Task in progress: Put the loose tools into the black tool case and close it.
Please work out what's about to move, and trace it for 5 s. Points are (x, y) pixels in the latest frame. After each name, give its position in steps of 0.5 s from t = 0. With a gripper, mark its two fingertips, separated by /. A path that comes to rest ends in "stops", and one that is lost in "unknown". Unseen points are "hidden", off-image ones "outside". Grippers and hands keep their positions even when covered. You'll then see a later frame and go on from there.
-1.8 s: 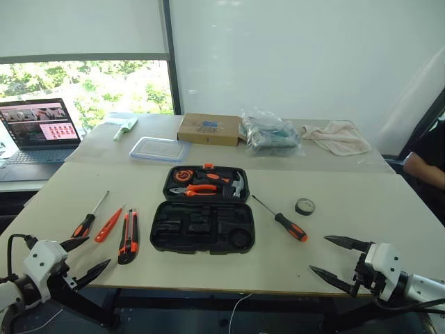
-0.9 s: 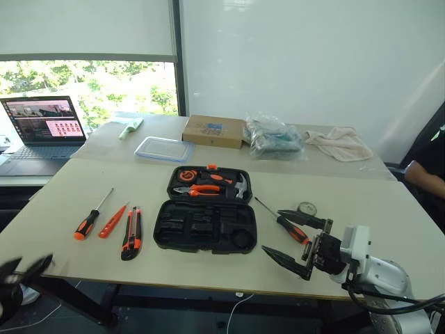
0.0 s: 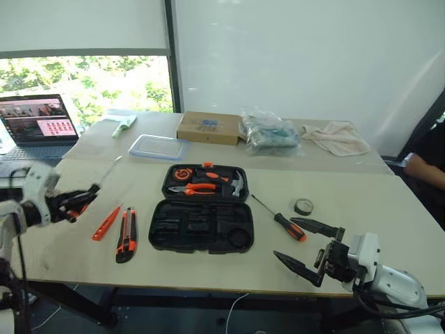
orange and black screwdriver: (90, 193) (191, 205) (190, 206) (192, 206) (194, 207) (195, 208) (195, 208) (194, 209) (193, 209) stops
orange and black screwdriver: (282, 220) (281, 220) (284, 220) (284, 220) (284, 220) (285, 221) (285, 221) (284, 221) (283, 220) (284, 220) (262, 196)
left gripper: (95, 191)/(97, 196) (183, 202)/(182, 207) (184, 203)/(183, 208) (192, 198)/(191, 208) (192, 183)/(193, 197) (193, 196)/(193, 203) (194, 204)/(193, 208) (165, 212)/(168, 226) (122, 229)/(133, 256) (136, 220)/(146, 247) (138, 217)/(149, 243)
right gripper: (289, 219)/(273, 250) (299, 221)/(280, 251) (300, 221)/(279, 251) (299, 223)/(278, 252) (298, 223)/(277, 253) (298, 224)/(278, 253) (304, 228)/(283, 256) (328, 244)/(305, 269) (338, 241)/(316, 261) (298, 223)/(286, 235) (266, 196)/(262, 206)

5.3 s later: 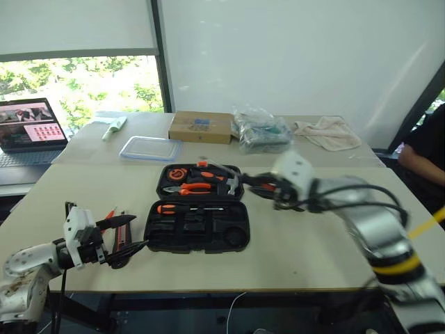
orange and black screwdriver: (245, 179) (219, 214) (213, 216) (209, 217) (209, 217) (208, 218) (211, 218) stops
orange voltage tester pen: (102, 226) (106, 224) (101, 226) (98, 227) (98, 227) (97, 228) (102, 227) (105, 225) (107, 221) (123, 205) (189, 219)
orange and black utility knife: (122, 241) (124, 239) (120, 241) (118, 241) (118, 241) (118, 242) (123, 239) (125, 237) (123, 239) (129, 235) (125, 237)
left gripper: (137, 216)/(149, 241) (136, 219)/(148, 244) (135, 222)/(149, 246) (134, 222)/(147, 246) (132, 222)/(145, 245) (115, 227)/(132, 248) (66, 247)/(91, 258) (59, 250)/(80, 250) (113, 218)/(118, 220) (125, 200)/(129, 205) (184, 218)/(182, 223)
right gripper: (248, 178)/(248, 189) (220, 211)/(221, 217) (216, 209)/(216, 220) (213, 206)/(213, 220) (204, 211)/(203, 216) (200, 204)/(198, 211) (229, 198)/(222, 217) (264, 200)/(253, 234) (260, 193)/(249, 227) (268, 195)/(257, 229) (273, 197)/(261, 232)

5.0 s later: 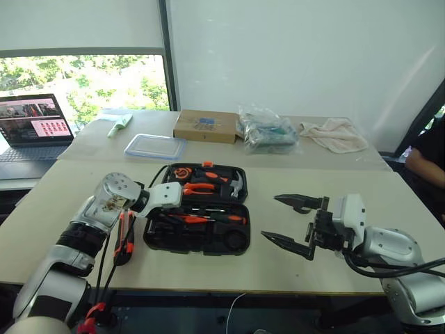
orange and black utility knife: (125, 237) (126, 236) (127, 236) (129, 235) (129, 235) (129, 235) (130, 234) (133, 232) (128, 231) (124, 231) (166, 214)
left gripper: (184, 218)/(182, 223) (185, 215)/(183, 224) (185, 213)/(183, 226) (187, 213)/(185, 228) (185, 214)/(183, 226) (182, 216)/(180, 224) (124, 237)/(136, 245) (49, 267)/(81, 277) (84, 250)/(104, 256) (118, 234)/(127, 236) (162, 209)/(163, 226)
right gripper: (273, 197)/(261, 232) (273, 198)/(261, 232) (274, 199)/(261, 232) (274, 198)/(260, 232) (272, 199)/(259, 232) (270, 199)/(258, 232) (268, 200)/(256, 234) (266, 201)/(255, 236) (264, 200)/(253, 235) (262, 198)/(251, 234) (267, 201)/(256, 235)

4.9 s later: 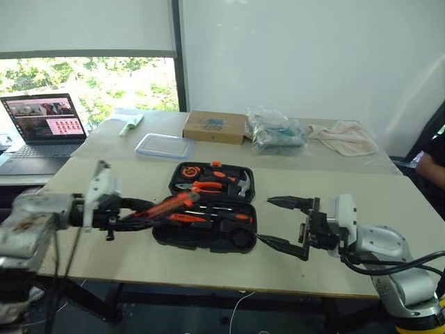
orange and black utility knife: (160, 209) (190, 235) (187, 234) (190, 235) stops
left gripper: (157, 205)/(159, 222) (184, 225)/(180, 241) (183, 224)/(178, 241) (193, 216)/(191, 239) (194, 218)/(193, 227) (194, 223)/(193, 228) (197, 226)/(196, 230) (197, 230)/(196, 234) (197, 233)/(196, 237) (191, 225)/(190, 236) (140, 221)/(147, 248)
right gripper: (266, 200)/(255, 235) (272, 202)/(260, 238) (280, 205)/(267, 239) (280, 204)/(267, 238) (282, 203)/(268, 237) (284, 206)/(270, 238) (285, 206)/(271, 239) (287, 207)/(272, 240) (288, 207)/(273, 240) (313, 219)/(295, 248) (348, 219)/(324, 237)

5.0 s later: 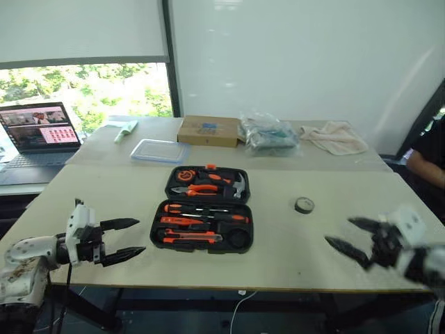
orange and black screwdriver: (193, 209) (195, 209) (191, 208) (191, 208) (191, 208) (192, 207) (190, 208) (194, 209) (213, 219) (224, 228) (223, 228)
orange and black screwdriver: (218, 218) (220, 218) (217, 217) (216, 217) (217, 217) (218, 216) (215, 217) (220, 218) (238, 229) (250, 235) (250, 238)
orange voltage tester pen: (183, 221) (184, 221) (181, 221) (181, 221) (181, 220) (182, 220) (180, 220) (184, 221) (202, 232) (216, 243) (214, 243)
orange and black utility knife: (190, 237) (191, 239) (188, 238) (188, 238) (188, 238) (189, 237) (187, 237) (191, 238) (209, 249) (227, 261) (224, 262)
black tape roll: (304, 205) (311, 205) (293, 205) (242, 218) (238, 236) (239, 238) (236, 238) (241, 240) (261, 254) (281, 258) (279, 263)
black tool case: (204, 210) (206, 209) (203, 209) (202, 209) (203, 209) (204, 209) (201, 208) (206, 210) (225, 221) (238, 228) (237, 230)
left gripper: (140, 221)/(147, 248) (168, 206)/(177, 231) (171, 207)/(179, 235) (176, 220)/(180, 251) (167, 220)/(171, 248) (141, 195)/(151, 204) (155, 205)/(157, 209) (161, 203)/(162, 208) (179, 211)/(180, 216) (194, 218)/(195, 223) (184, 215)/(188, 222)
right gripper: (348, 219)/(324, 237) (302, 200)/(289, 210) (291, 201)/(285, 210) (243, 218)/(242, 226) (246, 229)/(243, 237) (266, 203)/(263, 211) (255, 203)/(252, 206) (250, 201)/(248, 204) (269, 211)/(267, 215) (280, 213)/(278, 217) (288, 217)/(283, 225)

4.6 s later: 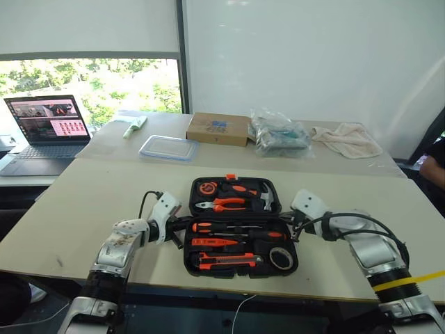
orange and black screwdriver: (224, 228) (222, 229) (221, 230) (220, 228) (216, 228) (215, 225) (215, 218) (221, 218) hidden hidden hidden
orange and black screwdriver: (250, 235) (250, 238) (249, 241) (248, 239) (245, 239) (243, 235) (242, 226) (247, 226) hidden hidden hidden
orange voltage tester pen: (216, 243) (214, 244) (211, 244) (210, 241) (207, 243) (205, 238) (207, 232) (211, 231) hidden hidden hidden
orange and black utility knife: (227, 261) (223, 263) (219, 264) (218, 262) (215, 263) (214, 258) (215, 249) (218, 248) hidden hidden hidden
black tape roll: (281, 259) (278, 264) (275, 270) (274, 267) (271, 267) (270, 261) (269, 249) (273, 249) hidden hidden hidden
black tool case: (238, 228) (237, 230) (235, 232) (234, 230) (231, 230) (229, 225) (229, 211) (234, 221) (236, 235) stops
left gripper: (194, 218)/(195, 223) (181, 215)/(186, 222) (168, 212)/(178, 221) (179, 190)/(190, 196) (196, 199)/(199, 202) (194, 197)/(196, 200) (189, 189)/(191, 193) (177, 207)/(179, 213) (177, 213)/(179, 219) (188, 200)/(191, 203) (193, 201)/(195, 205)
right gripper: (281, 213)/(279, 217) (290, 217)/(284, 227) (298, 222)/(290, 237) (285, 205)/(279, 209) (273, 205)/(270, 209) (272, 202)/(268, 205) (274, 190)/(271, 194) (285, 203)/(283, 210) (285, 233)/(282, 239) (274, 260)/(271, 264) (265, 267)/(263, 271)

